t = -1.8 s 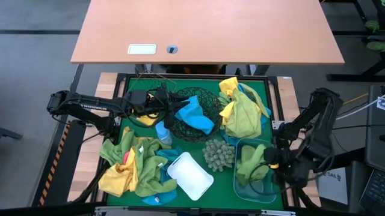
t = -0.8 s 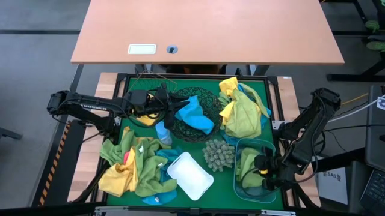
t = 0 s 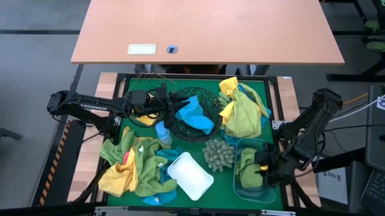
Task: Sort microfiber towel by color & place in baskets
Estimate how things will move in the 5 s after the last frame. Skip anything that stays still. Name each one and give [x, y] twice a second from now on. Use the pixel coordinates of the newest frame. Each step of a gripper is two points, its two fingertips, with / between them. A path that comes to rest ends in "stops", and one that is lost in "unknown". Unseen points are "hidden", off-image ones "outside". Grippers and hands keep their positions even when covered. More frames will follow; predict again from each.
light green microfiber towel: [243, 116] [243, 116] [243, 116] [243, 116] [243, 116] [243, 117] [244, 115] [246, 103] [259, 118] [252, 148] [252, 159]
robot's left gripper: [189, 99]/[190, 102] [183, 99]/[183, 102] [169, 107]/[169, 111] stops
robot's right gripper: [255, 172]/[255, 163] [246, 146]/[248, 137] [242, 128]/[244, 120] [241, 109]/[245, 102] [237, 110]/[241, 104] [239, 108]/[239, 107] [242, 99]/[242, 99] [259, 88]/[259, 88] [267, 100]/[267, 100] [258, 145]/[258, 145] [272, 155]/[272, 155]

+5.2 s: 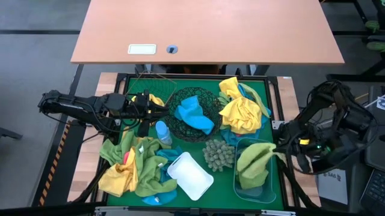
robot's left gripper: [169, 110]/[169, 114] [169, 110]/[169, 114] [169, 110]/[169, 114] [164, 129]/[163, 132] [142, 149]/[143, 151] [137, 150]/[141, 152] [140, 152]/[145, 154] [141, 154]/[146, 156] [140, 158]/[146, 160] [138, 162]/[143, 165] [138, 161]/[141, 166]
robot's right gripper: [273, 151]/[273, 151] [263, 159]/[263, 159] [250, 170]/[250, 170] [250, 168]/[250, 168] [249, 170]/[250, 168] stops

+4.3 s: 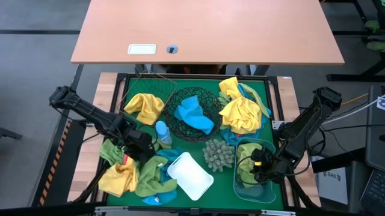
green microfiber towel with tag: [148, 154] [148, 154] [148, 154] [148, 154] [148, 153] [150, 153] [150, 154] [153, 148] [158, 141] [161, 141] [163, 144]
robot's left gripper: [138, 162]/[143, 165] [137, 162]/[141, 166] [137, 161]/[139, 166] [140, 163]/[140, 163] [148, 165]/[148, 165] [152, 156]/[152, 156] [152, 155]/[152, 155] [158, 139]/[158, 139] [163, 120]/[163, 120] [172, 122]/[172, 122] [172, 124]/[172, 124]
robot's right gripper: [251, 172]/[252, 168] [251, 172]/[252, 168] [251, 173]/[253, 169] [251, 177]/[252, 172] [255, 167]/[255, 162] [256, 170]/[256, 164] [263, 174]/[263, 168] [257, 163]/[256, 157] [238, 138]/[240, 132] [226, 133]/[227, 127] [216, 135]/[216, 129]

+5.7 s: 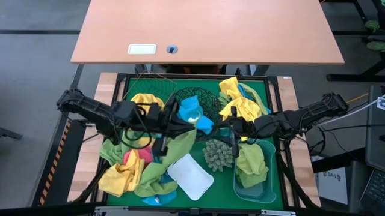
green microfiber towel with tag: [179, 145] [198, 142] [200, 140] [200, 140] [215, 141] [257, 141] [267, 150] [256, 156] [251, 160] [251, 163] [251, 166]
robot's left gripper: [195, 127]/[195, 127] [210, 125]/[210, 125] [211, 125]/[211, 125] [211, 128]/[211, 128] [211, 125]/[211, 131] [210, 121]/[210, 127] stops
robot's right gripper: [211, 136]/[211, 126] [213, 147]/[210, 132] [207, 136]/[208, 121] [201, 133]/[201, 124] [219, 130]/[219, 130] [267, 134]/[267, 134] [263, 137]/[263, 137] [256, 154]/[256, 154] [254, 164]/[254, 164] [254, 167]/[254, 167] [258, 175]/[257, 169]

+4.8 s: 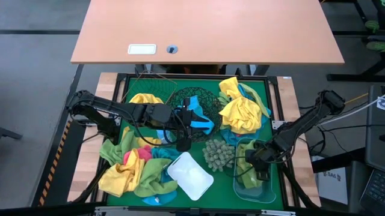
yellow microfiber towel: [239, 113] [239, 113] [239, 113] [239, 113] [239, 113] [239, 113] [239, 113] [239, 113] [238, 112] [234, 108] [230, 104]
robot's left gripper: [209, 122]/[209, 128] [209, 122]/[209, 128] [209, 122]/[209, 128] [209, 122]/[209, 128] [209, 122]/[209, 128] [209, 122]/[209, 128] [209, 122]/[209, 128] [209, 122]/[209, 128] [209, 115]/[209, 121] [213, 103]/[214, 113] [223, 93]/[226, 103]
robot's right gripper: [255, 172]/[255, 167] [258, 180]/[257, 173] [262, 172]/[261, 164] [250, 137]/[251, 129] [244, 128]/[245, 121] [243, 125]/[244, 118] [243, 126]/[244, 121] [240, 122]/[240, 122] [235, 102]/[235, 102] [237, 87]/[237, 87] [230, 90]/[230, 90]

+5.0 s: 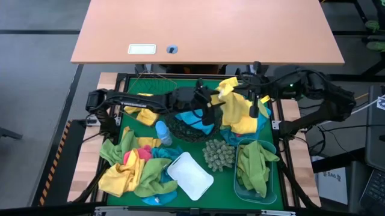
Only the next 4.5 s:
yellow microfiber towel: [230, 104] [229, 104] [226, 102] [219, 95] [206, 85] [175, 71] [150, 70] [146, 88] [148, 94] [150, 101]
robot's left gripper: [223, 93]/[226, 103] [226, 94]/[228, 104] [227, 98]/[228, 99] [224, 94]/[224, 94] [208, 77]/[208, 77] [173, 57]/[173, 57] [144, 55]/[144, 55] [145, 77]/[145, 77] [150, 93]/[150, 94] [152, 98]/[154, 99]
robot's right gripper: [230, 90]/[230, 90] [219, 95]/[219, 95] [218, 93]/[218, 92] [223, 84]/[226, 76] [240, 80]/[244, 71] [245, 92]/[248, 85] [244, 100]/[246, 93] [242, 106]/[244, 99] [242, 106]/[244, 99] [242, 109]/[243, 102]

